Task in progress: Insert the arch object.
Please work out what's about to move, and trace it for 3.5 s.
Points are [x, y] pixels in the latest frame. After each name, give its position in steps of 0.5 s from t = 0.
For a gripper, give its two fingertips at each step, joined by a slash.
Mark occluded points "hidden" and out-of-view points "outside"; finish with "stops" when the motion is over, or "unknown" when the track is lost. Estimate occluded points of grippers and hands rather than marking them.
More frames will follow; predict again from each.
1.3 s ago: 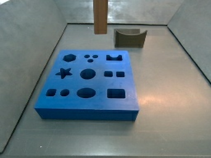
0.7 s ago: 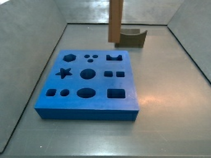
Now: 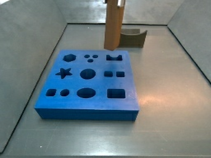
brown arch peg: [114, 20] [115, 24] [116, 27] [117, 30] [118, 37] [118, 43] [117, 47] [116, 48]
robot gripper: [121, 6]/[106, 3] [117, 12]/[105, 8] [113, 16]/[106, 10] [112, 20]/[108, 13] [112, 28]/[110, 21] [112, 36]/[110, 28] [110, 41]/[109, 33] [109, 44]/[109, 36]

